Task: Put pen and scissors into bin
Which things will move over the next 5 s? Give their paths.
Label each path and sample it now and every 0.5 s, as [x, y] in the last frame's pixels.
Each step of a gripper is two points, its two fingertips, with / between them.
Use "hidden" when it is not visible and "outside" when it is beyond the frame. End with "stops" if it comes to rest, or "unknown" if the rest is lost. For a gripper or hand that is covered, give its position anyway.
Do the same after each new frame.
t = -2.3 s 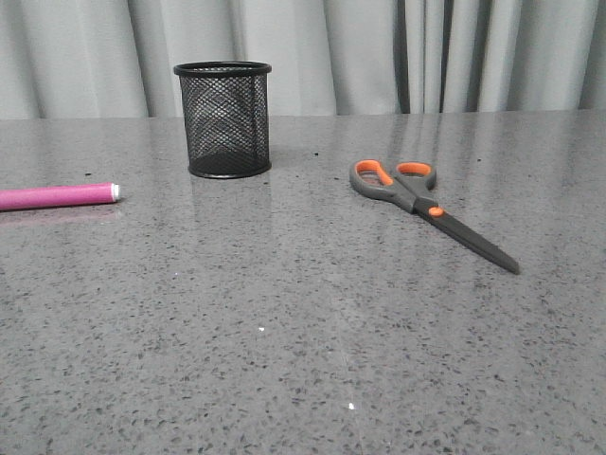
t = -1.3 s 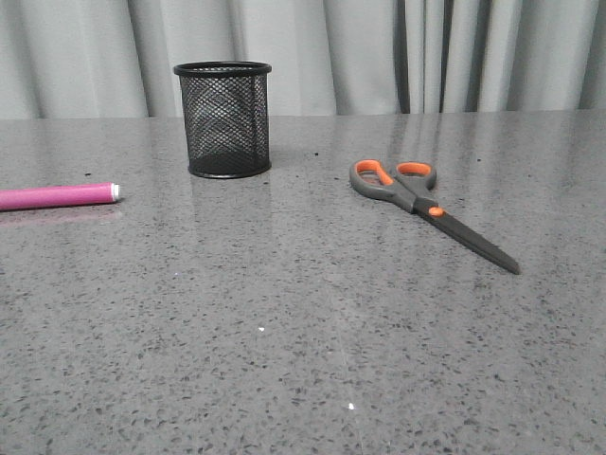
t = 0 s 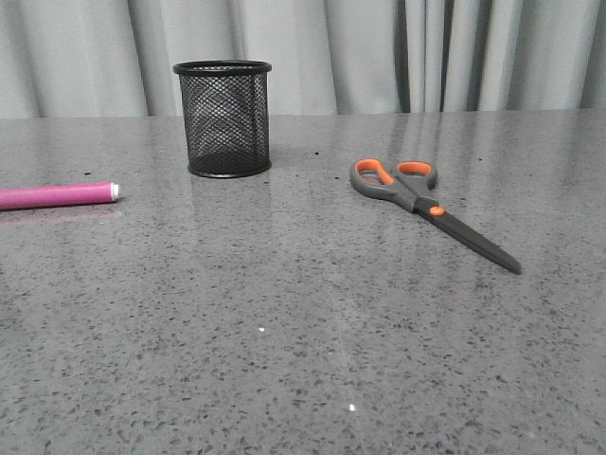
pink pen: [53, 197] [53, 197] [53, 197] [53, 197] [54, 198] [81, 108] [144, 46] [217, 44] [230, 91] [230, 102] [230, 102]
robot's left gripper: outside outside [14, 100]/[27, 110] [77, 182]/[67, 202] [104, 216]/[95, 238] [119, 183]/[117, 188] outside [291, 41]/[296, 40] [279, 43]/[302, 36] outside outside

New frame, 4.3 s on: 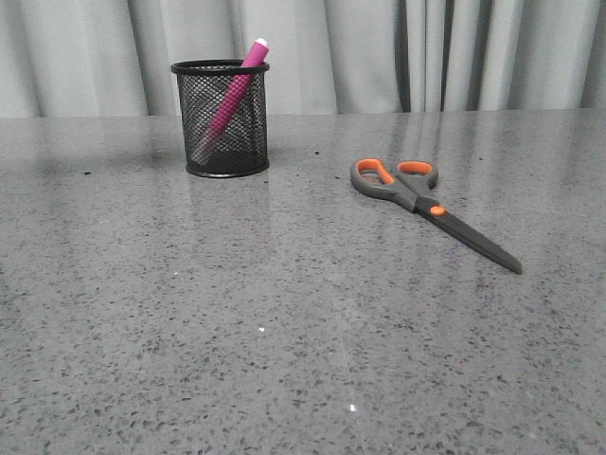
gray and orange scissors: [425, 205] [425, 205] [425, 205] [425, 205] [425, 205] [426, 204] [399, 179] [310, 69] [245, 14] [224, 33] [224, 57]
robot's right gripper: outside outside [525, 70]/[582, 78] [424, 133]/[478, 124] [400, 207]/[452, 197] [383, 215]/[420, 202] [388, 187]/[408, 180] outside outside outside [203, 35]/[226, 35]

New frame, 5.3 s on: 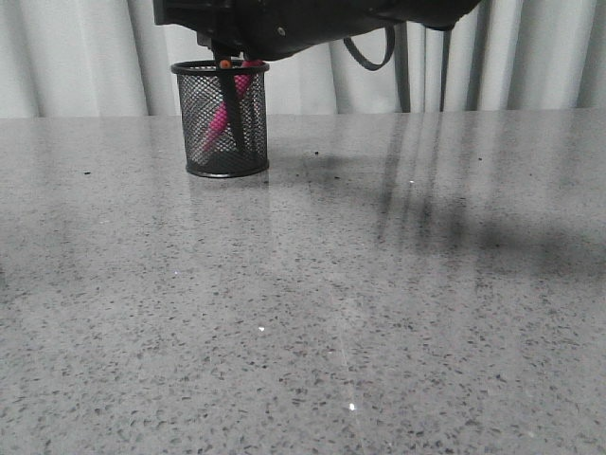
gray and orange scissors: [225, 65] [215, 67] [204, 69] stops
robot's right gripper: [201, 36]/[228, 37] outside outside outside outside outside stops

